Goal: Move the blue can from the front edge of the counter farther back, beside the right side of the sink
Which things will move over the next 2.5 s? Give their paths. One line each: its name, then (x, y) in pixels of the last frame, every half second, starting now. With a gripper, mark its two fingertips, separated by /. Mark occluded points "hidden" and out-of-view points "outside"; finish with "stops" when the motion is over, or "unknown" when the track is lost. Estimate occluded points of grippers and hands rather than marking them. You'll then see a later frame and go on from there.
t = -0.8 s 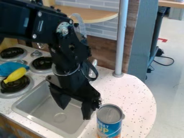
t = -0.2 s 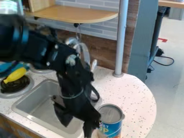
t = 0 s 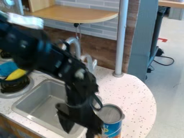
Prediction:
blue soup can: (110, 124) (110, 124) (110, 124) (111, 113) (113, 101) (115, 92)
black robot gripper: (68, 133)/(89, 137) (73, 137)/(94, 137) (80, 137)/(100, 137) (86, 126)/(104, 127) (92, 114)/(109, 116) (96, 104)/(112, 107)

